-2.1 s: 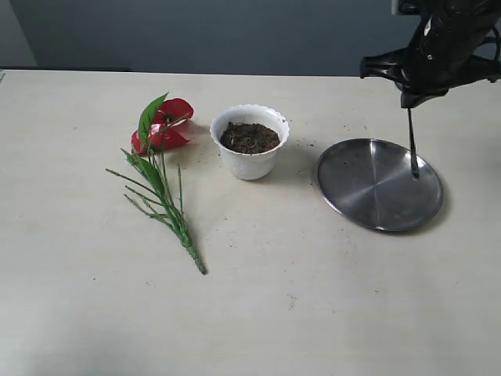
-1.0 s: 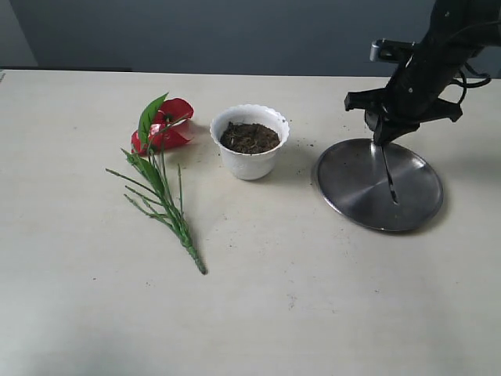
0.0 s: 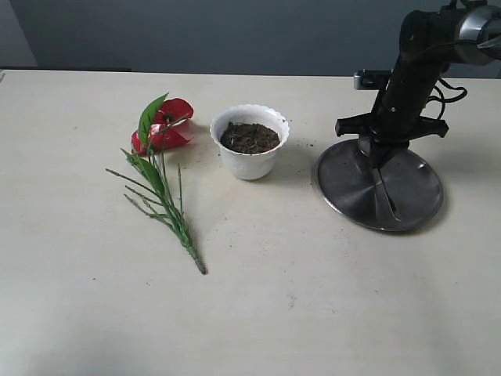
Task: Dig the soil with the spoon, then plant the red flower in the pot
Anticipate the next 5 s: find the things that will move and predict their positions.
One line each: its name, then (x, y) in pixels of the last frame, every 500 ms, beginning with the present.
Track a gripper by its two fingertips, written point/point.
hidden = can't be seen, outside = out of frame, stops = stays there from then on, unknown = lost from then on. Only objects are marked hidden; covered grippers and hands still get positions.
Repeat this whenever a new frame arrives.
right gripper: (375, 168)/(380, 168) (376, 170)/(381, 170) (376, 172)/(381, 172) (376, 175)/(381, 175) (375, 177)/(381, 177) (372, 179)/(381, 178) (371, 171)/(386, 172) (382, 129)/(387, 129) (381, 77)/(385, 78) (395, 34)/(400, 34) (395, 13)/(400, 13)

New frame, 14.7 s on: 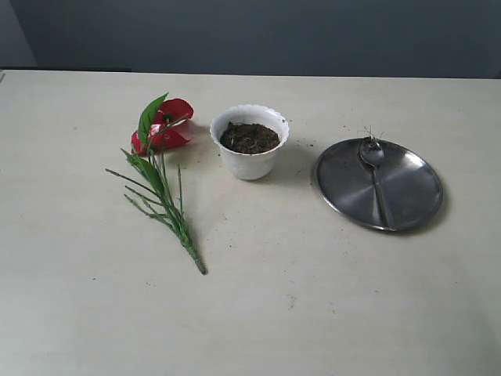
left gripper: outside outside outside outside outside outside (78, 88)/(146, 89) (84, 108)/(152, 107) (94, 141)/(161, 137) (103, 175)/(171, 166) (106, 163)/(170, 158)

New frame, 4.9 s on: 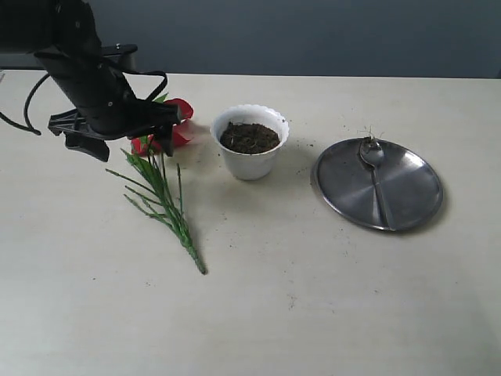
red flower with green stems: (161, 171) (162, 171) (167, 173) (169, 175) (169, 178) (169, 180) (162, 168) (156, 155) (137, 102) (122, 30) (110, 2)
left gripper: (106, 161)/(170, 155) (108, 175)/(172, 171) (120, 186)/(182, 186) (124, 189)/(186, 192) (124, 195)/(184, 198) (127, 200)/(182, 202) (139, 181)/(173, 181) (150, 162)/(165, 161) (139, 107)/(146, 106) outside outside

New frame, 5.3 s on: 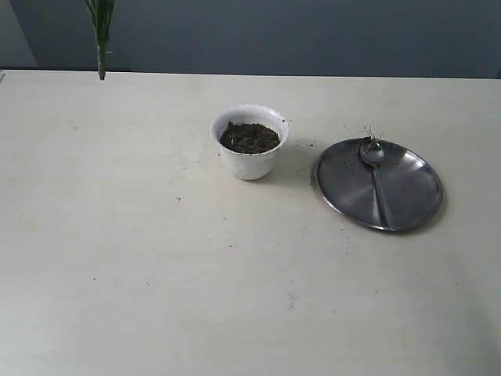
red flower with green stems: (99, 2) (140, 2) (179, 2) (212, 2) (228, 7) (244, 12) (245, 16) (244, 16) (250, 23) (255, 29) (251, 40)
left gripper: outside outside outside outside outside (259, 1)/(258, 0) (265, 3)/(263, 0) (263, 4)/(260, 1) (274, 7)/(272, 2) (278, 14)/(276, 8) (275, 28)/(273, 21)

